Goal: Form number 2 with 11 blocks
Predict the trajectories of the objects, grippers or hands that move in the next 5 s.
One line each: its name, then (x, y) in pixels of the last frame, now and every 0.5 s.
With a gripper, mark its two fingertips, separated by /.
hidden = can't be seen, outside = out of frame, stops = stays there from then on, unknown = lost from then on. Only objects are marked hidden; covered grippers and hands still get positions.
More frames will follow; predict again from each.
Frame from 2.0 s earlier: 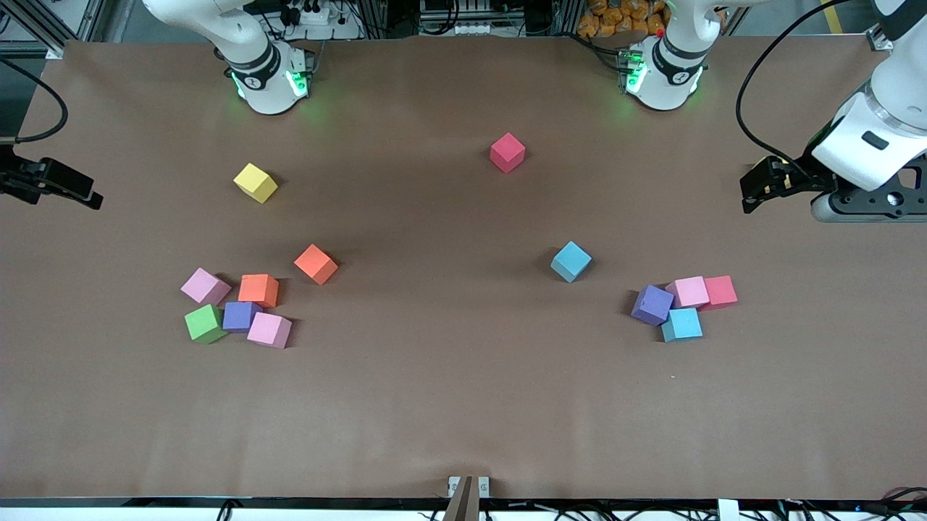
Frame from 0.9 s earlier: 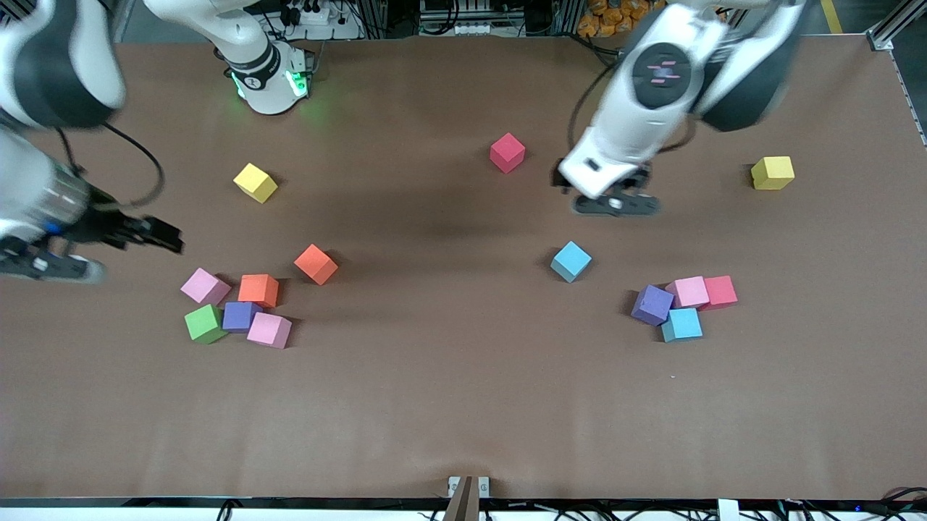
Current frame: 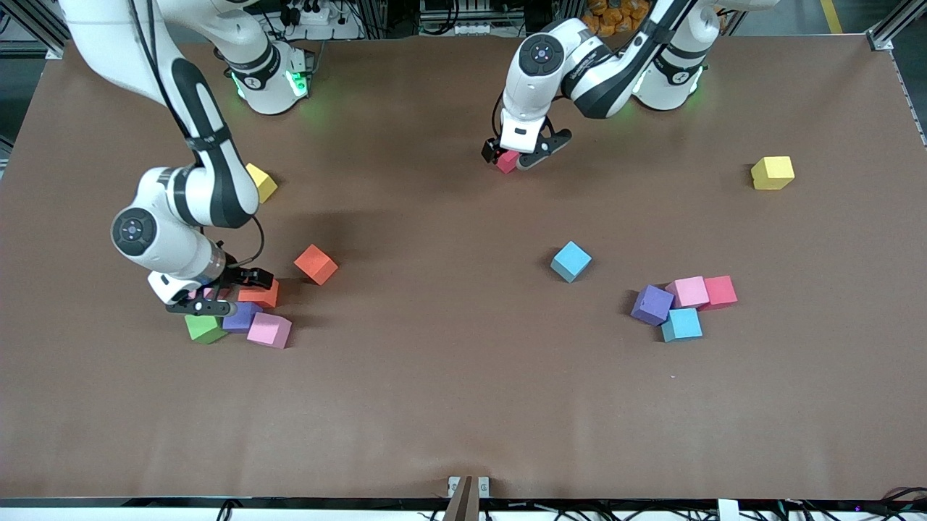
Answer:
crimson cube: (507, 152) (507, 152) (507, 152) (507, 152) (507, 152) (499, 152) (485, 151) (477, 148) (472, 143) stops
orange cube: (258, 291) (258, 291) (253, 284) (246, 258) (254, 226) (270, 206) (285, 197) stops
robot's left gripper: (494, 161)/(524, 142) (491, 154)/(516, 131) (490, 153)/(515, 131) (491, 154)/(515, 132) (493, 154)/(517, 134) (496, 159)/(512, 144) (476, 152)/(492, 143) (461, 135)/(481, 132) stops
robot's right gripper: (228, 284)/(266, 286) (239, 291)/(275, 292) (250, 285)/(272, 285) (238, 254)/(263, 251) (247, 224)/(272, 219) (271, 196)/(297, 192) (284, 190)/(311, 187) stops

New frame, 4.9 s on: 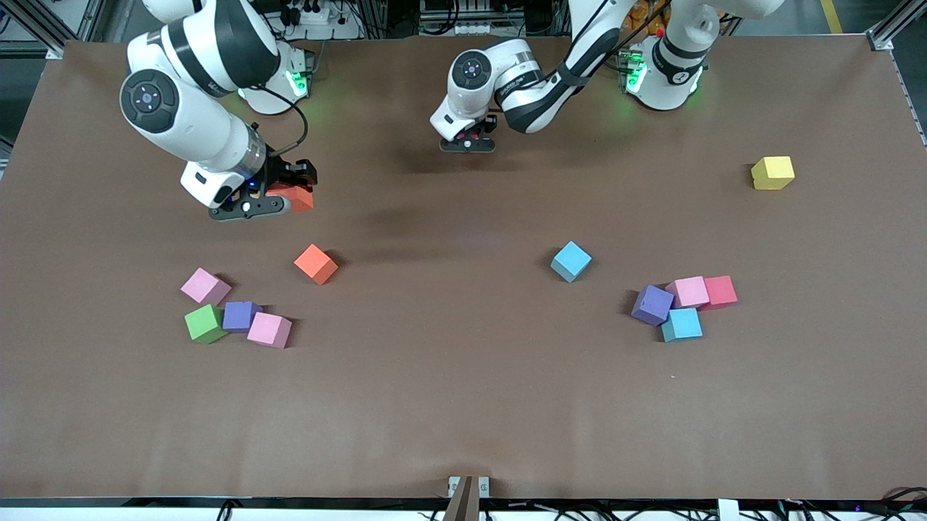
orange cube: (291, 194) (296, 194) (300, 192) (314, 192) (337, 187) (373, 178) (398, 167) (420, 156) (434, 159) (437, 154) (437, 152)
robot's left gripper: (455, 132)/(475, 133) (457, 137)/(477, 137) (450, 140)/(484, 139) (450, 137)/(487, 136) (478, 173)/(517, 170) (525, 218)/(563, 208) (549, 249)/(580, 228) (550, 264)/(578, 242) (552, 268)/(581, 246) (558, 271)/(586, 249) (562, 268)/(581, 253)
robot's right gripper: (283, 191)/(310, 188) (287, 190)/(314, 186) (292, 190)/(318, 185) (302, 191)/(328, 186) (324, 183)/(349, 176) (366, 173)/(388, 161) (379, 174)/(396, 157) (407, 164)/(417, 145) (428, 172)/(431, 154) (433, 167)/(434, 149) (432, 162)/(434, 144)

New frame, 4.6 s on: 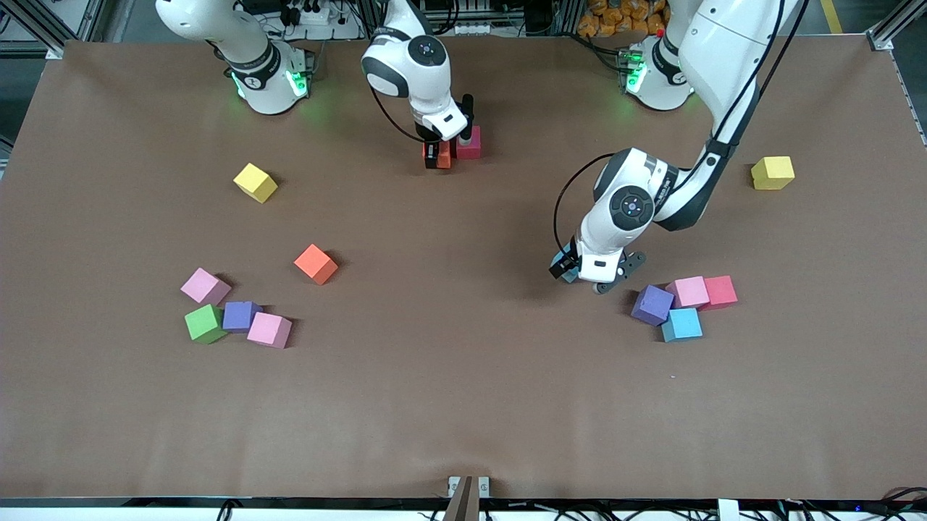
light blue cube: (569, 262) (565, 258) (561, 254) (557, 238) (553, 221) (547, 204) (535, 183) (522, 166) (510, 150) (503, 143) (501, 140)
robot's left gripper: (559, 271)/(586, 249) (562, 267)/(580, 254) (556, 263)/(571, 247) (545, 241)/(557, 223) (549, 223)/(560, 205) (545, 215)/(552, 195) (531, 196)/(535, 175) (523, 178)/(525, 157) (508, 163)/(508, 142) (502, 154)/(501, 133) (501, 152)/(500, 132)
robot's right gripper: (432, 166)/(434, 149) (432, 162)/(434, 144) (432, 161)/(434, 144) (435, 160)/(437, 143) (436, 161)/(439, 144) (437, 162)/(440, 142) (439, 162)/(444, 134) (435, 148)/(440, 119) (389, 167)/(404, 135) (259, 229)/(297, 199) (196, 265)/(238, 248)

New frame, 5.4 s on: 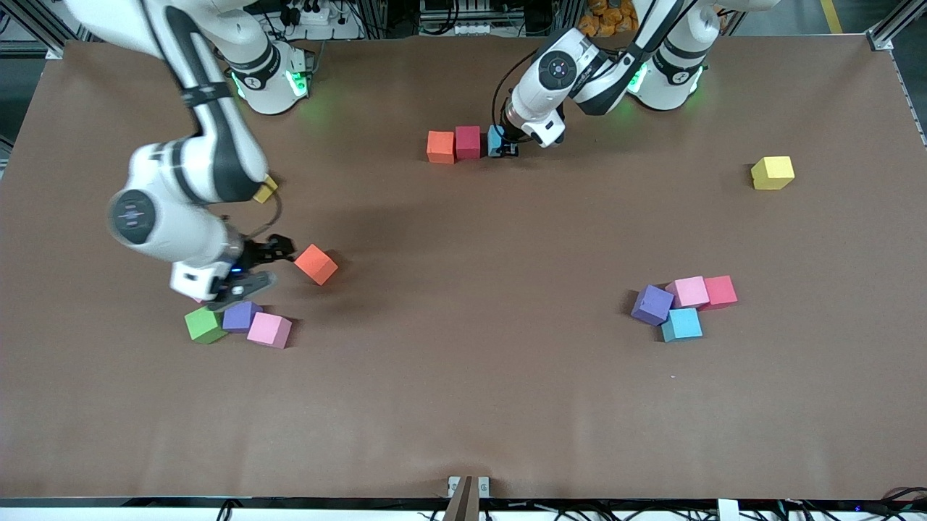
orange cube: (316, 263) (316, 263) (316, 263) (313, 263) (313, 263) (311, 263) (310, 265) (311, 263) (328, 259) (365, 254) (400, 236)
robot's left gripper: (500, 152)/(500, 132) (494, 151)/(494, 131) (492, 150)/(492, 130) (492, 153)/(492, 127) (490, 157)/(493, 124) (491, 158)/(497, 125) (491, 168)/(505, 135) (512, 197)/(536, 170) (533, 212)/(568, 196) (567, 220)/(609, 224) (593, 229)/(633, 246)
robot's right gripper: (253, 277)/(291, 258) (304, 284)/(337, 258) (296, 287)/(326, 261) (295, 284)/(324, 259) (297, 286)/(327, 262) (297, 290)/(329, 266) (296, 287)/(325, 260) (298, 278)/(324, 251) (305, 277)/(321, 259) (346, 273)/(364, 259) (416, 229)/(437, 221)

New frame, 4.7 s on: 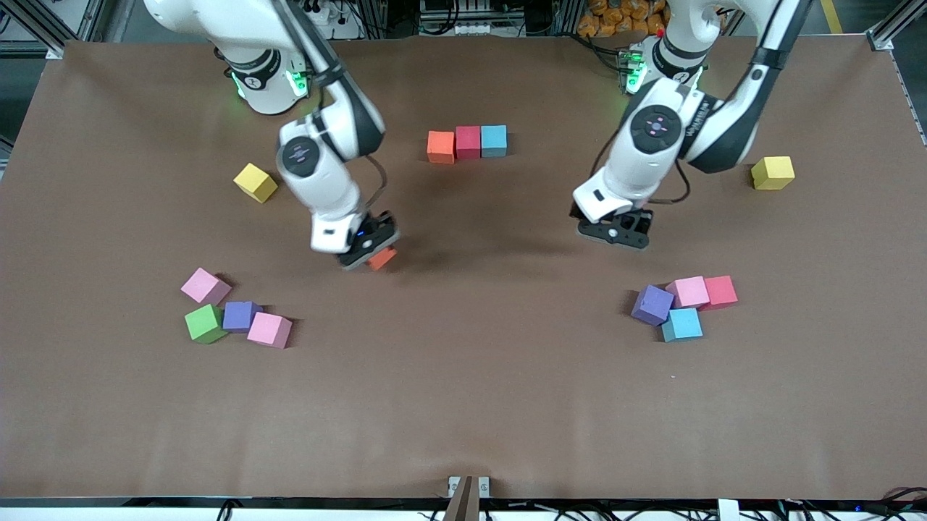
orange cube: (377, 252) (411, 229) (445, 206) (477, 185) (482, 177) (487, 170) (491, 166) stops
robot's left gripper: (582, 225)/(624, 235) (599, 231)/(638, 249) (628, 250)/(671, 257) (639, 286)/(680, 275) (641, 306)/(667, 277) (648, 320)/(655, 282) (653, 321)/(660, 283) (648, 319)/(655, 282) (642, 318)/(651, 281) (642, 315)/(652, 280) (648, 314)/(660, 280)
robot's right gripper: (370, 260)/(389, 247) (430, 220)/(451, 215) (459, 200)/(481, 200) (467, 188)/(488, 190) (475, 181)/(496, 184) (479, 172)/(499, 175) (481, 168)/(501, 171) (482, 168)/(506, 172) (477, 169)/(511, 175) (456, 193)/(494, 197) (376, 269)/(417, 262)

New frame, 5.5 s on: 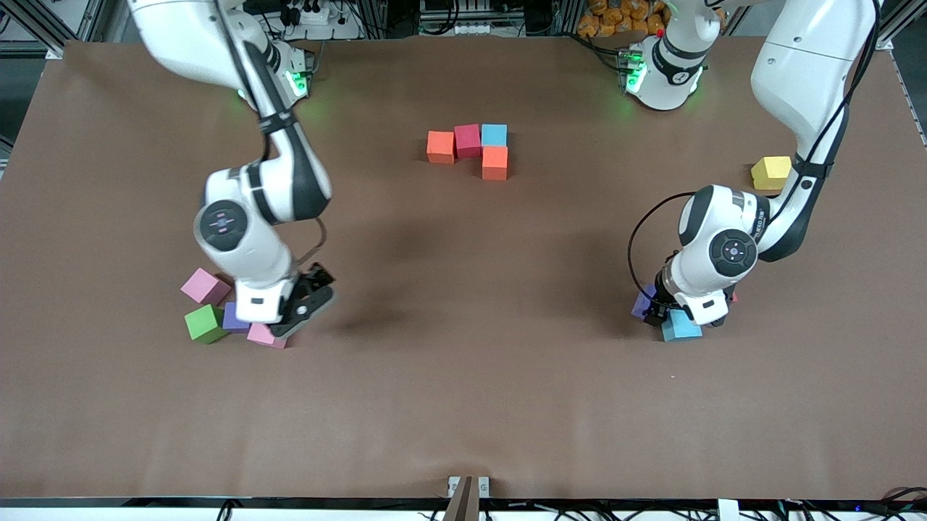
purple cube: (652, 304) (651, 303) (623, 299) (575, 273) (526, 245) (498, 226) (489, 215) (491, 205) (494, 197) stops
pink cube: (269, 330) (269, 330) (269, 330) (272, 332) (274, 335) (268, 333) (253, 327) (231, 315) stops
robot's left gripper: (648, 314)/(660, 279) (646, 308)/(656, 287) (618, 304)/(631, 286) (543, 265)/(561, 251) (498, 231)/(520, 224) (482, 212)/(505, 210) (473, 206)/(496, 207) (481, 197)/(503, 196) (482, 190)/(504, 188) stops
robot's right gripper: (286, 322)/(322, 295) (267, 329)/(289, 293) (264, 336)/(280, 298) (255, 345)/(272, 308) (263, 343)/(276, 317) (273, 348)/(284, 322) (258, 342)/(270, 315) (217, 324)/(231, 295) stops

